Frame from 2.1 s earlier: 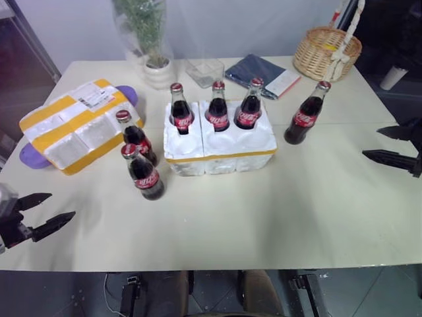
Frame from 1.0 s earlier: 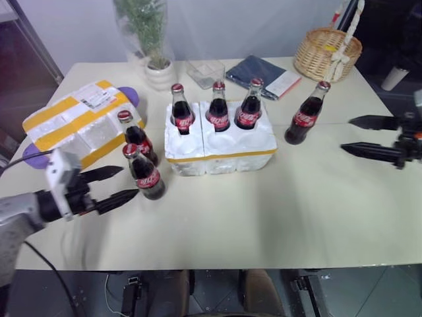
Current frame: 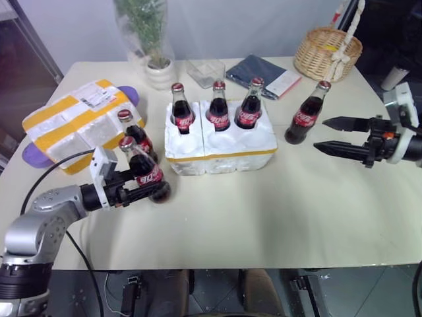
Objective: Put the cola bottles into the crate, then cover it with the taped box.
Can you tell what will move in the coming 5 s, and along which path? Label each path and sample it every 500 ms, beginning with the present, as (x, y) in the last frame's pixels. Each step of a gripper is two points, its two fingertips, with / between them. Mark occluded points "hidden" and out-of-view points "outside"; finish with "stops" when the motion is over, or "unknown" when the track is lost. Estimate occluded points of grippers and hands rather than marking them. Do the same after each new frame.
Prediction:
glass cola bottle: (146, 171) (182, 139) (222, 107) (223, 134) stops
glass cola bottle: (138, 140) (138, 140) (138, 140) (138, 140) (138, 140) (138, 140) (138, 140) (138, 141) (161, 114) (178, 116) (179, 124)
left gripper: (151, 168)/(166, 183) (187, 140)/(201, 155) (226, 110)/(239, 124) (224, 119)/(241, 141) (181, 133)/(198, 157) (111, 129)/(137, 144) (134, 129)/(156, 145) (137, 132)/(156, 145) (164, 109)/(179, 123) (181, 112)/(194, 129) (186, 117)/(196, 139)
right gripper: (322, 122)/(313, 144) (319, 128)/(309, 150) (319, 133)/(307, 155) (315, 128)/(303, 151) (308, 128)/(297, 150) (308, 130)/(300, 153) (307, 126)/(302, 158) (303, 122)/(299, 156) (311, 124)/(303, 155) (316, 127)/(305, 156) (316, 123)/(303, 147)

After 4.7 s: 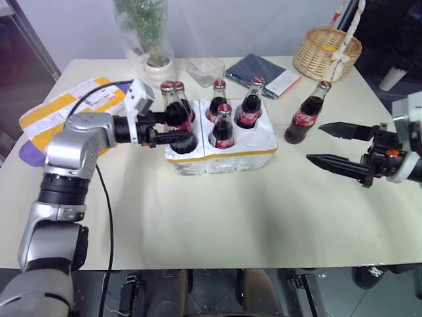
glass cola bottle: (178, 120) (180, 127) (182, 134) stops
glass cola bottle: (306, 115) (306, 115) (306, 115) (306, 115) (308, 108) (280, 105) (258, 118) (254, 130) stops
left gripper: (181, 116)/(193, 134) (190, 117)/(198, 142) (198, 117)/(204, 151) (202, 120)/(207, 156) (203, 120)/(208, 157) (200, 119)/(206, 155) (191, 119)/(200, 154) (96, 127)/(120, 157) (24, 140)/(52, 165) (34, 142)/(50, 159) (44, 144)/(47, 153)
right gripper: (318, 127)/(306, 156) (316, 119)/(302, 142) (313, 111)/(298, 128) (305, 102)/(287, 116) (303, 100)/(289, 111) (273, 102)/(260, 114) (255, 115)/(242, 129) (293, 113)/(280, 134) (337, 101)/(325, 128) (345, 95)/(334, 125) (354, 89)/(344, 122)

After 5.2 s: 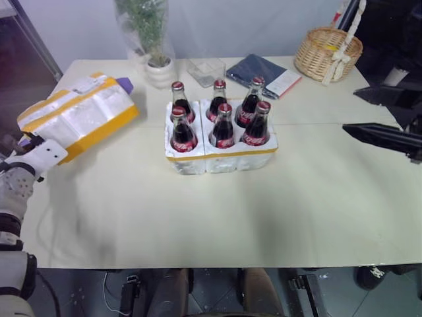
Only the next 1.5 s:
foam box with yellow tape: (78, 118) (104, 37) (207, 67) (217, 101)
left gripper: (35, 137)/(40, 146) (38, 61)/(44, 71) (134, 73)/(135, 83) (133, 111)/(141, 143)
right gripper: (353, 93)/(342, 126) (354, 107)/(342, 136) (348, 108)/(334, 136) (347, 107)/(332, 134)

